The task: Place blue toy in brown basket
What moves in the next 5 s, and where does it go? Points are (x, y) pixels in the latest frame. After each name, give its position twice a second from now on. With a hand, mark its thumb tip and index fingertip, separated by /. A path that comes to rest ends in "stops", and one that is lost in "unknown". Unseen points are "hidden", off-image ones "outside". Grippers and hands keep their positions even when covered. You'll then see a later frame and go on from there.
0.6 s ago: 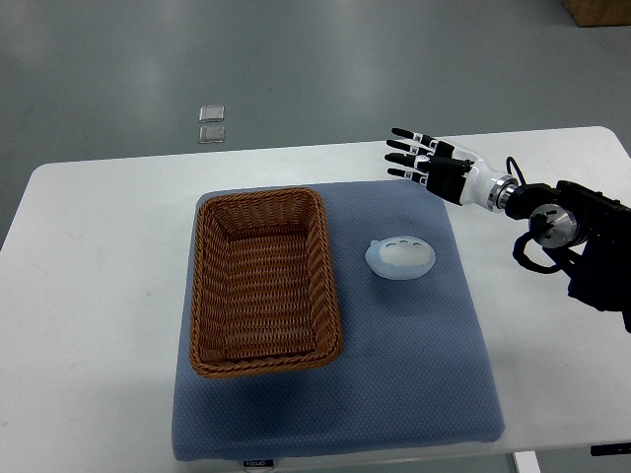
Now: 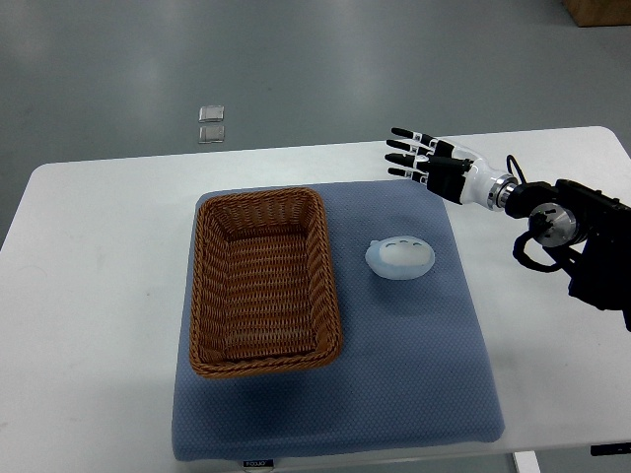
light blue plush toy: (400, 258) (400, 258) (400, 258) (398, 257) (397, 256) (371, 248) (330, 237) (289, 226) (257, 228) (258, 241) (260, 253)
black and white robot hand: (415, 164)/(392, 130) (403, 178)/(387, 134) (398, 200)/(383, 151) (403, 231)/(380, 186) (407, 262)/(377, 221) (383, 265)/(354, 226) (340, 249)/(318, 211) (296, 233)/(282, 196) (262, 234)/(250, 199) (265, 254)/(248, 216) (273, 270)/(248, 226)

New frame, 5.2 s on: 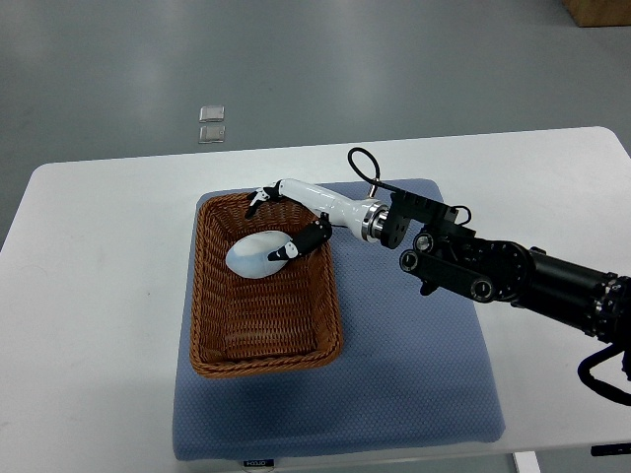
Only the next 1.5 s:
black and white robot hand: (269, 257)/(246, 215) (305, 183)/(293, 143) (378, 143)/(381, 120) (421, 155)/(402, 124)

